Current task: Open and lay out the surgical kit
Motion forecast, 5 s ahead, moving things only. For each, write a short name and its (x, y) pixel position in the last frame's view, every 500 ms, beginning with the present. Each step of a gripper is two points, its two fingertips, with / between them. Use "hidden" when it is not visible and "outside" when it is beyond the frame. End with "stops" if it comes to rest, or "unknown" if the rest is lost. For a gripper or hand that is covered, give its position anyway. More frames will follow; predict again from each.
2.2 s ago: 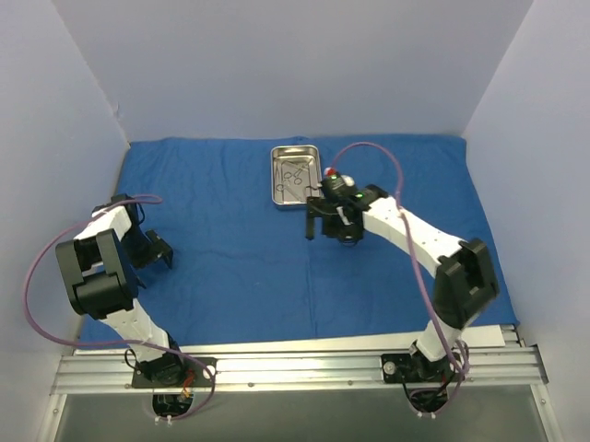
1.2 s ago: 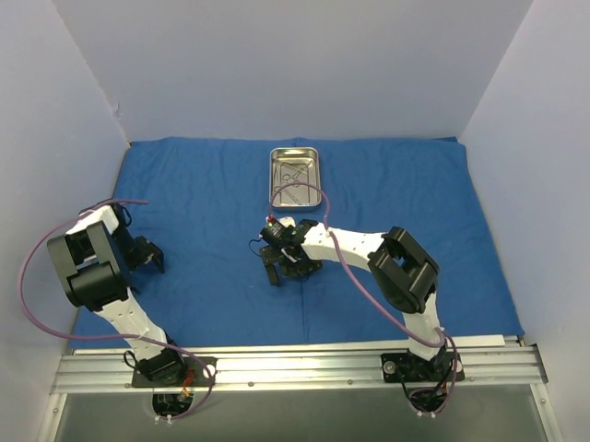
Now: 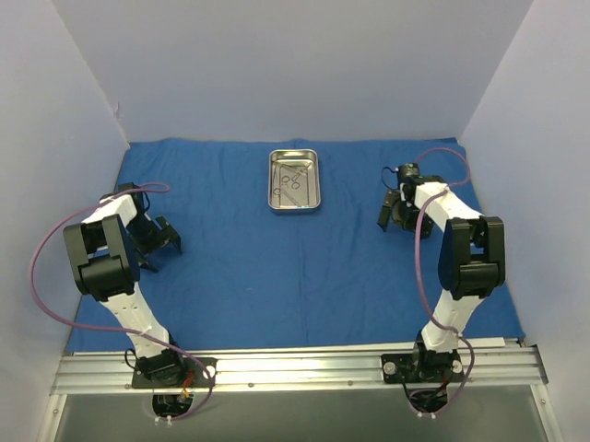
left gripper: (181, 252)/(157, 272) (180, 233)/(156, 252) (180, 213)/(156, 232) (183, 208)/(160, 227) (184, 207)/(162, 226) (187, 209)/(166, 228) (189, 203)/(163, 217) (189, 206)/(161, 217) (187, 218)/(160, 231) (186, 224)/(161, 239) (185, 213)/(158, 224)
right gripper: (383, 230)/(412, 236) (386, 196)/(413, 205) (390, 162)/(415, 174) (407, 154)/(427, 167) (430, 150)/(445, 164) (434, 155)/(449, 168) (427, 149)/(443, 169) (418, 159)/(438, 179) (414, 181)/(439, 194) (418, 183)/(443, 197) (410, 180)/(435, 192)

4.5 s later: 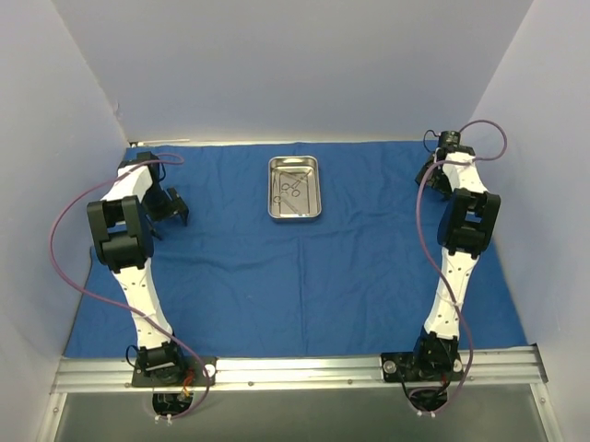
left gripper: (186, 224)/(161, 239) (185, 212)/(158, 224) (184, 204)/(156, 213) (183, 199)/(159, 214) (184, 194)/(162, 210) (185, 189)/(165, 206) (186, 188)/(166, 205) (190, 185)/(168, 201) (194, 181)/(170, 197) (193, 208)/(167, 223) (191, 243)/(164, 257)
right gripper: (418, 182)/(442, 196) (409, 180)/(435, 191) (403, 177)/(430, 188) (403, 172)/(429, 183) (403, 171)/(429, 182) (404, 171)/(429, 182) (404, 172)/(430, 184) (409, 161)/(435, 175) (414, 148)/(439, 165) (407, 182)/(435, 196) (397, 224)/(428, 235)

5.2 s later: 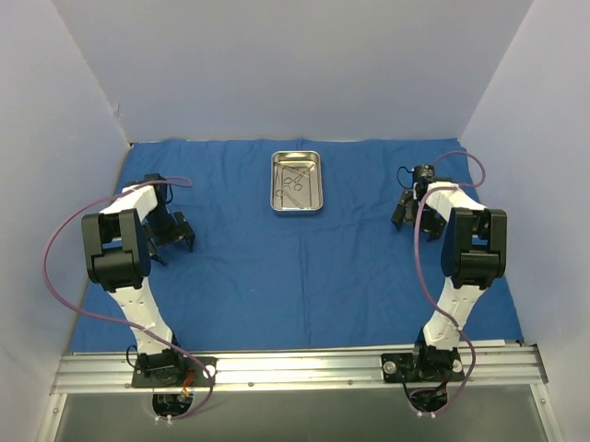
steel tray: (296, 181) (296, 182) (296, 182) (296, 182) (296, 182) (296, 182) (284, 191) (283, 240) (290, 278) stops
pointed steel tweezers: (276, 180) (276, 180) (276, 180) (276, 180) (276, 180) (276, 180) (275, 197) (272, 248) (277, 284) stops
long steel tweezers: (281, 186) (281, 186) (281, 186) (281, 186) (281, 186) (281, 186) (270, 198) (266, 250) (272, 290) stops
steel scissors: (295, 180) (295, 180) (295, 180) (295, 180) (295, 180) (295, 180) (275, 188) (271, 233) (276, 269) stops
ring-handled steel clamp: (287, 197) (287, 197) (287, 197) (287, 197) (287, 197) (287, 197) (278, 209) (281, 259) (289, 298) stops
left gripper: (191, 251)/(165, 265) (189, 253)/(164, 268) (190, 249)/(165, 265) (202, 225)/(177, 240) (219, 219)/(195, 234) (219, 219)/(195, 234) (218, 219)/(193, 234) (216, 221)/(191, 235) (217, 223)/(192, 239) (218, 228)/(193, 244) (220, 234)/(196, 250)
right gripper: (396, 229)/(428, 240) (399, 237)/(429, 250) (393, 232)/(423, 245) (350, 184)/(380, 190) (312, 185)/(340, 188) (315, 189)/(323, 189) (306, 196)/(312, 195) (309, 240)/(315, 237) (315, 275)/(321, 272) (297, 282)/(304, 279) (278, 288)/(287, 285)

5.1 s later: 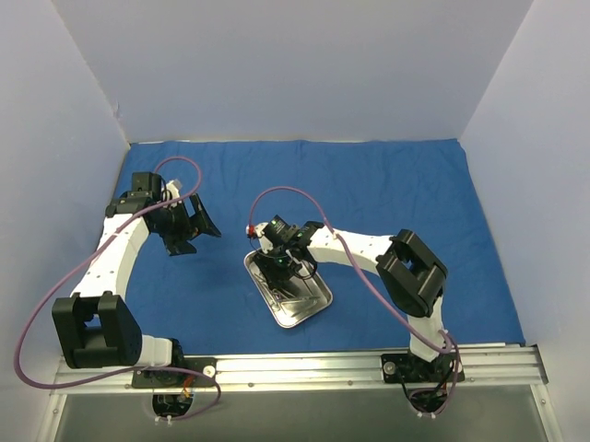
pointed steel tweezers: (274, 287) (274, 287) (277, 260) (267, 229) (262, 213) (264, 212) (252, 201) (234, 197) (217, 194) (217, 201) (218, 202)
left gripper: (220, 236)/(196, 251) (222, 234)/(198, 250) (229, 225)/(208, 240) (245, 208)/(232, 219) (260, 204)/(254, 211) (266, 207)/(263, 212) (255, 195)/(253, 199) (237, 191)/(234, 193) (218, 188)/(216, 188) (219, 196)/(217, 196) (220, 200)/(215, 200)
right gripper: (273, 289)/(283, 286) (274, 292)/(279, 291) (281, 268)/(284, 267) (269, 237)/(272, 238) (264, 219)/(265, 222) (265, 218)/(267, 222) (266, 216)/(283, 219) (285, 235)/(305, 235) (304, 255)/(327, 251) (301, 259)/(324, 254) (298, 262)/(321, 257)

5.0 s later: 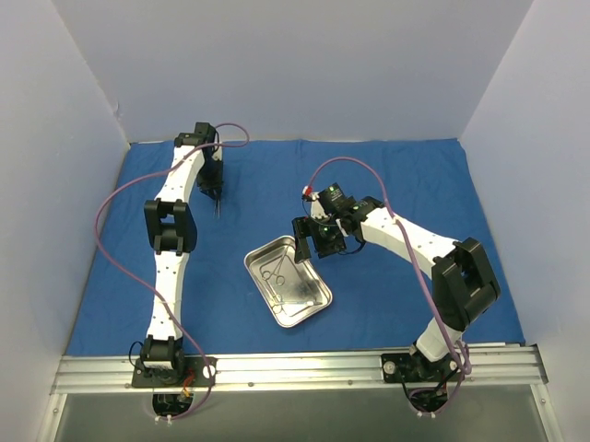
long steel tweezers: (271, 292) (271, 292) (267, 294) (267, 294) (267, 294) (267, 294) (267, 294) (268, 293) (272, 273) (272, 240) (260, 226)
left gripper: (220, 200)/(215, 200) (220, 198)/(210, 199) (219, 209)/(205, 213) (213, 224)/(200, 229) (208, 238)/(196, 245) (216, 252)/(205, 259) (227, 265)/(217, 273) (237, 272)/(228, 280) (243, 261)/(234, 269) (253, 235)/(246, 242) (259, 216)/(256, 220)
right gripper: (298, 262)/(321, 257) (292, 268)/(315, 262) (295, 285)/(313, 274) (283, 268)/(302, 264) (280, 265)/(300, 262) (275, 281)/(291, 276) (267, 292)/(279, 287) (265, 293)/(273, 289) (271, 274)/(275, 273) (273, 241)/(275, 243) (261, 227)/(263, 230)

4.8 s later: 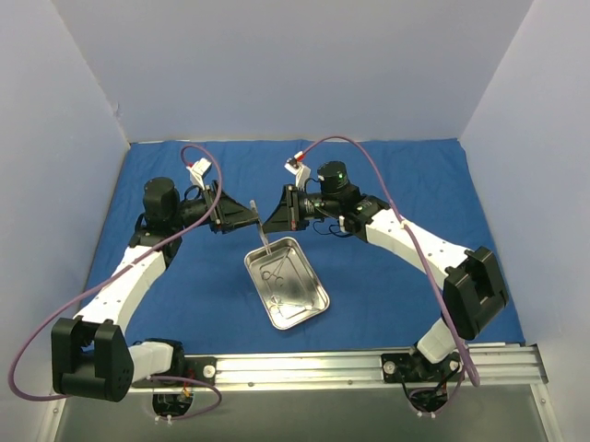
long steel tweezers: (260, 227) (259, 224) (238, 210) (202, 190) (205, 199) (203, 203) stops
left gripper: (259, 216)/(255, 222) (259, 215)/(257, 218) (238, 201)/(236, 203) (203, 180)/(201, 182) (208, 192)/(205, 192) (206, 195)/(203, 195) (208, 197)/(201, 198) (207, 201)/(193, 203) (197, 217)/(181, 223) (198, 233)/(183, 238) (204, 239)/(188, 245)
right gripper: (262, 228)/(264, 231) (260, 226)/(262, 230) (275, 228)/(290, 231) (301, 237)/(327, 234) (304, 240)/(331, 237) (305, 242)/(332, 240) (305, 244)/(332, 241) (284, 254)/(310, 249) (278, 259)/(297, 258) (280, 264)/(294, 264) (281, 269)/(291, 269)

